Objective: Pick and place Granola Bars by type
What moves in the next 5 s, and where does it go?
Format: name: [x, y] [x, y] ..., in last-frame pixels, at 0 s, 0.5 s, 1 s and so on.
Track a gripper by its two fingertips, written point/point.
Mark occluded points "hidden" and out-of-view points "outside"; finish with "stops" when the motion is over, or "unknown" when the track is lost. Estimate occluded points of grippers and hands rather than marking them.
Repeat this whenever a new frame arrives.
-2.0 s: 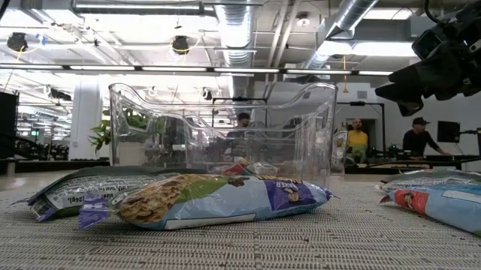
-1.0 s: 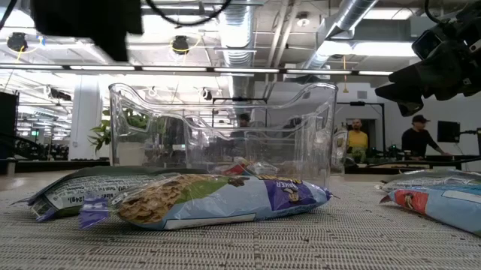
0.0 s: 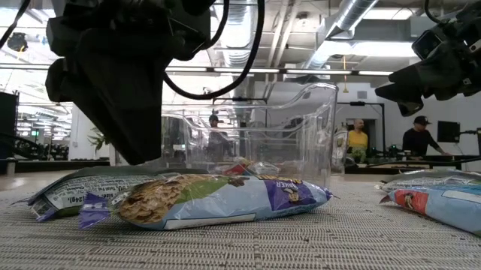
purple and blue granola bar: [111, 192] [110, 191] [109, 191] [115, 162] [124, 120] hidden hidden hidden [279, 46] [252, 76] [235, 92]
robot's left gripper: [145, 162]/[156, 158] [132, 170]/[150, 166] [120, 193]/[133, 194] [111, 195]/[114, 195] [181, 21]/[184, 2] outside outside outside [280, 42]/[283, 38] [255, 74]/[258, 72] [231, 91]/[233, 89]

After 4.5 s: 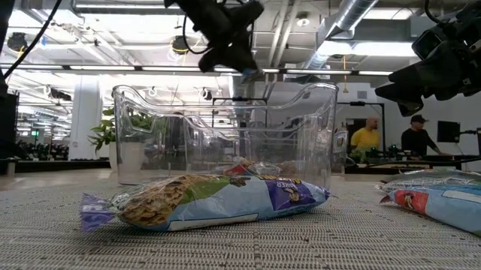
purple and blue granola bar: [252, 76] [235, 92] [224, 166] stops
robot's left gripper: [255, 74]/[258, 72] [231, 91]/[233, 89] [232, 90]/[237, 87] [278, 42]/[287, 22] outside outside outside outside outside [171, 86]/[169, 52] [212, 160]/[211, 149]

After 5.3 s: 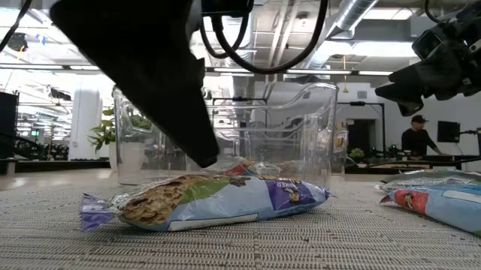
purple and blue granola bar: [210, 202] [213, 205] [200, 208] [188, 204] [265, 80] hidden hidden hidden [343, 16] [298, 65] [267, 93]
robot's left gripper: [215, 160]/[213, 155] [213, 186]/[207, 190] [203, 197]/[187, 209] [183, 208]/[175, 212] [203, 126]/[194, 108] outside outside outside [342, 12]/[342, 4] [311, 65]/[314, 59] [255, 101]/[259, 98]

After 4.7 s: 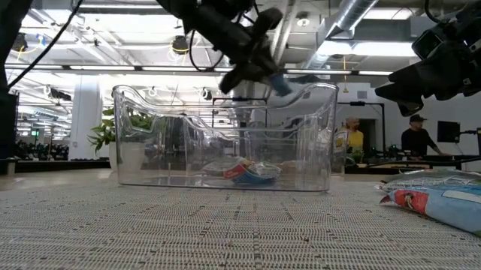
purple and blue granola bar: [280, 84] [259, 99] [247, 141] [245, 165] stops
robot's left gripper: [281, 84]/[285, 80] [252, 103]/[256, 101] [250, 105]/[258, 98] [276, 79]/[285, 62] outside outside [135, 63]/[121, 39] [120, 67]/[105, 47] [121, 52]/[106, 35] [114, 62]/[98, 49] [114, 62]/[98, 50]

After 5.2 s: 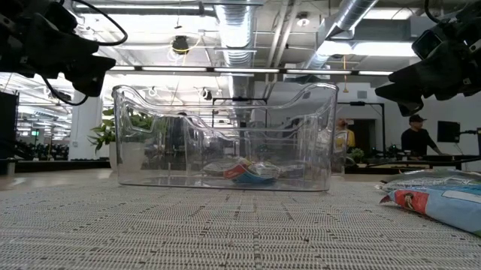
orange and blue granola bar: [431, 177] [431, 177] [431, 177] [431, 177] [431, 177] [431, 177] [431, 177] [431, 177] [428, 178] [401, 135] [341, 56]
robot's right gripper: [388, 81]/[376, 93] [384, 68]/[377, 89] [391, 35]/[384, 59] [395, 58]/[384, 74] [401, 111]/[389, 115] [412, 149]/[400, 146] [433, 160]/[420, 156] [430, 179]/[421, 173] [419, 178]/[416, 176] [391, 144]/[391, 144] [331, 35]/[331, 38]

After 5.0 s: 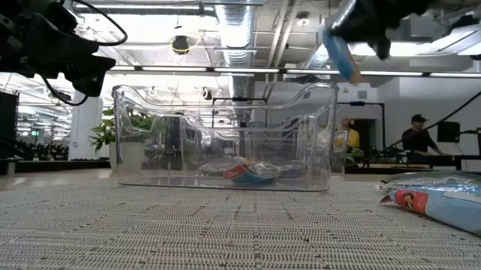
orange and blue granola bar: [341, 56] [331, 41] [313, 76] [308, 98] [305, 116] [294, 160] [291, 170] stops
robot's right gripper: [331, 35]/[331, 38] [325, 23]/[325, 26] [305, 65]/[306, 66] [301, 80]/[303, 80] [300, 101]/[303, 101] [298, 102]/[306, 102] [313, 83]/[324, 90] [339, 31]/[345, 51] [435, 17]/[435, 50] [478, 30]/[476, 64] [440, 119]/[447, 130]

